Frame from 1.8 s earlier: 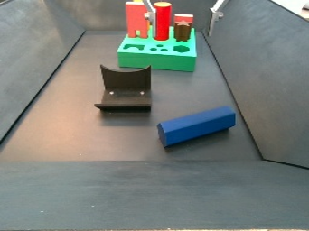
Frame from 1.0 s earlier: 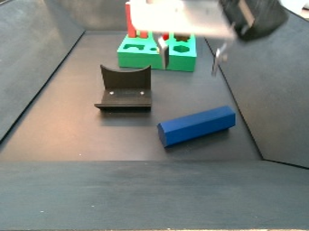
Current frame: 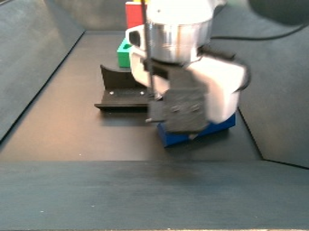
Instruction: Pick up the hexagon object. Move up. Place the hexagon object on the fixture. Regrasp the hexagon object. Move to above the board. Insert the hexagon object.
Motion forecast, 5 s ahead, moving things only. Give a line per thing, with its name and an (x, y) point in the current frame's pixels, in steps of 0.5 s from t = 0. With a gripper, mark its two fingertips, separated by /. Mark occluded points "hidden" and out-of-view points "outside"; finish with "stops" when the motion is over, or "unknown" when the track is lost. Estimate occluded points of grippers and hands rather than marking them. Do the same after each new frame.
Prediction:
blue hexagonal prism: (196, 126) (196, 126) (196, 126) hidden hidden (192, 89) (195, 74) (191, 54) (174, 44) (156, 33) (152, 31)
gripper: (159, 116)/(190, 134) (159, 126)/(186, 149) (165, 131)/(177, 142) (164, 129)/(176, 140) (166, 124)/(178, 134) (166, 108)/(179, 119) (167, 86)/(182, 97) (170, 60)/(188, 69) (154, 51)/(172, 57) (143, 45)/(159, 48) (140, 45)/(157, 46)

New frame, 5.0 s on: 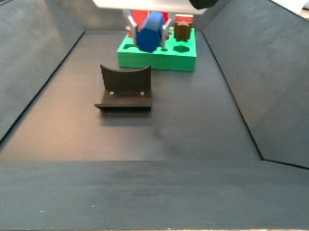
blue hexagonal prism: (152, 31) (135, 21) (124, 15) (124, 29) hidden (124, 72) stops
gripper: (140, 45)/(157, 46) (121, 32)/(141, 33) (113, 30)/(133, 30) (115, 40)/(134, 39) (118, 69)/(135, 69) (117, 91)/(133, 91) (107, 92)/(141, 92) (102, 73)/(140, 73) (97, 47)/(137, 46) (95, 3)/(136, 1) outside

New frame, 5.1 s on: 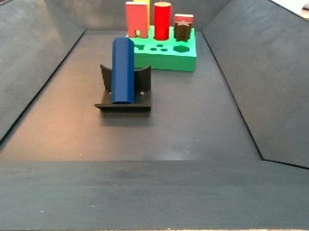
blue hexagonal prism: (123, 70) (123, 70) (123, 70) (123, 70) (123, 70) (123, 70) (123, 70) (123, 65) (123, 55) (121, 28) (118, 6)
gripper: outside outside outside outside outside (103, 11)/(142, 7) (106, 40)/(142, 38) (115, 59)/(136, 58) (115, 44)/(131, 43) (111, 13)/(129, 11) outside

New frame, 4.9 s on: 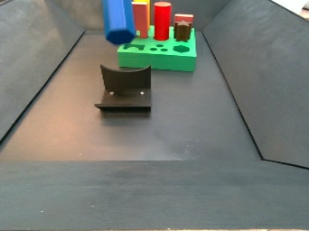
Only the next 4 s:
blue hexagonal prism: (118, 7) (120, 2) hidden hidden hidden (175, 0) (177, 7) (180, 15) (182, 22)
gripper: outside outside outside outside outside outside outside outside (178, 5)/(189, 7)

